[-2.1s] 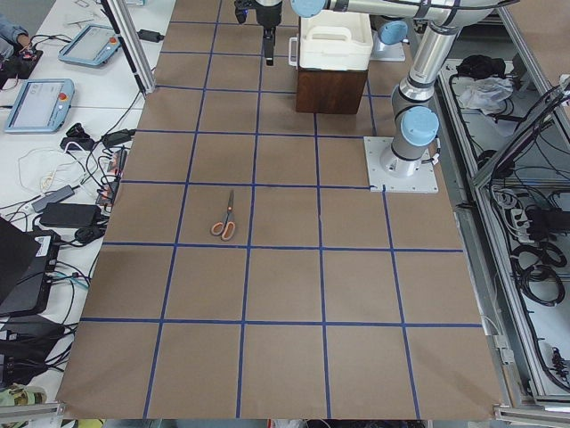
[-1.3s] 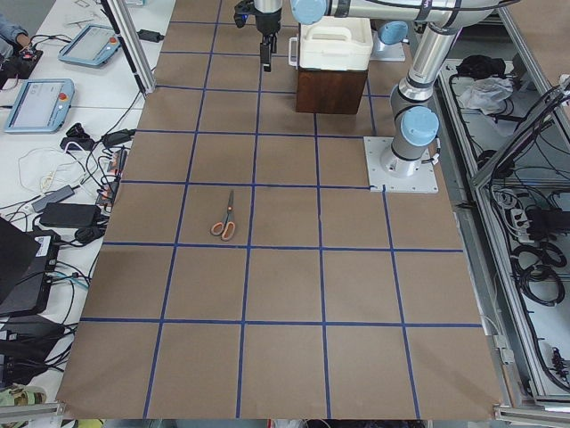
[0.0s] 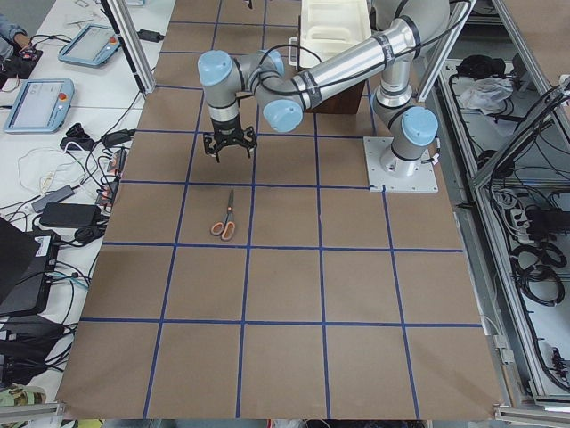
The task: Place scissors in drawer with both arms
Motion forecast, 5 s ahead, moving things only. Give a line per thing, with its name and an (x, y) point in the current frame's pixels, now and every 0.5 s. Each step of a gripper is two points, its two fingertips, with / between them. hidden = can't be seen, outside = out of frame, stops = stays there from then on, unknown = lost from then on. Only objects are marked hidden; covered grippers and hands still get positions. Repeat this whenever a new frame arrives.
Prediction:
robot's left gripper: (220, 163)/(248, 158) (211, 193)/(237, 195) (210, 208)/(235, 212) (209, 205)/(232, 211) (212, 212)/(236, 215) (215, 217)/(239, 218) (216, 215)/(240, 217) (217, 214)/(241, 217) (218, 214)/(239, 217) (222, 215)/(236, 217) (224, 215)/(234, 217)
robot's right gripper: (251, 11)/(270, 3) (254, 29)/(273, 22) (257, 42)/(277, 36) (260, 50)/(280, 45) (266, 55)/(286, 49) (272, 56)/(291, 48) (274, 58)/(293, 51) (275, 60)/(293, 53) (275, 63)/(294, 55) stops

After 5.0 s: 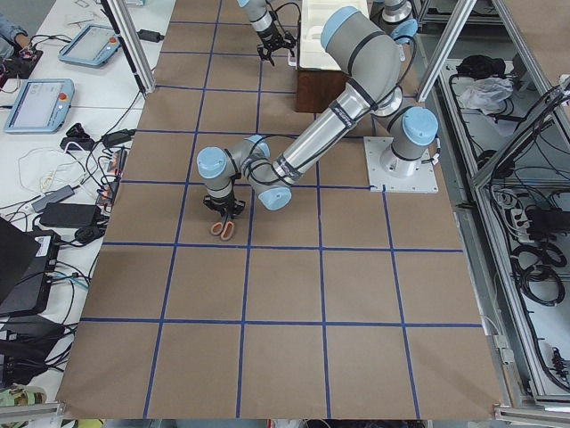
orange-handled scissors: (225, 219) (223, 210) (221, 201) (222, 185) (230, 147) (242, 110) (251, 89) stops
wooden drawer with white handle: (316, 58) (312, 58) (307, 58) (303, 58) (297, 58) (293, 58) (288, 58) (283, 58) (278, 58) stops
robot's left gripper: (224, 215)/(234, 217) (224, 214)/(232, 216) (221, 208)/(230, 210) (221, 182)/(229, 183) (228, 150)/(237, 152) (242, 105)/(251, 105) (251, 87)/(259, 87) stops
robot's right gripper: (275, 66)/(293, 58) (270, 67)/(289, 60) (264, 66)/(283, 59) (257, 66)/(276, 59) (253, 68)/(273, 61) (246, 68)/(266, 61) (243, 66)/(262, 60) (240, 65)/(259, 59) (237, 66)/(256, 60) (234, 67)/(253, 61) (232, 66)/(251, 60)

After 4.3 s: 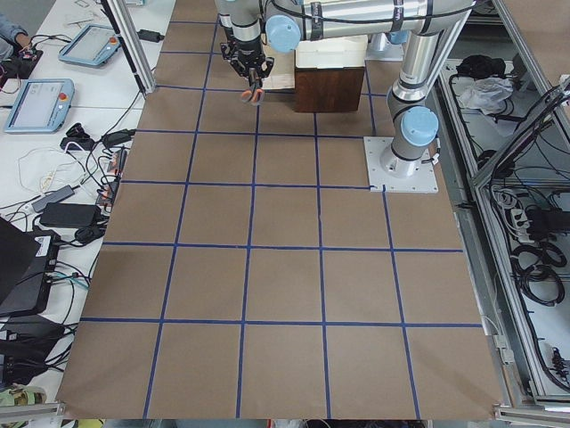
orange-handled scissors: (254, 87) (254, 87) (254, 87) (254, 86) (256, 81) (259, 74) (264, 65) (270, 56) (273, 53) (276, 51) (278, 51)
robot's left gripper: (253, 86)/(261, 87) (253, 86)/(261, 87) (253, 86)/(262, 87) (253, 86)/(262, 86) (253, 85)/(262, 85) (257, 73)/(266, 73) (259, 69)/(268, 69) (266, 57)/(275, 56) (270, 51)/(278, 51) (275, 51)/(282, 51) (276, 52)/(283, 52)
robot's right gripper: (235, 67)/(254, 61) (233, 66)/(252, 60) (232, 66)/(251, 60) (233, 66)/(252, 59) (234, 61)/(254, 55) (234, 51)/(254, 44) (231, 33)/(250, 26) (229, 2)/outside outside outside outside

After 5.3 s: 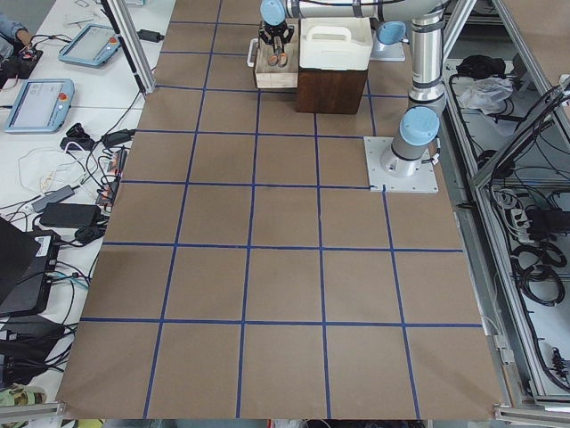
orange-handled scissors: (278, 52) (278, 56) (279, 60) stops
robot's left gripper: (276, 53)/(283, 52) (277, 58)/(284, 57) (277, 60)/(284, 60) (277, 61)/(284, 60) (267, 54)/(288, 52) (255, 41)/(277, 39) (245, 50)/(267, 42) (246, 73)/(259, 55) (257, 68)/(260, 50) (264, 55)/(266, 39) (265, 54)/(267, 38)

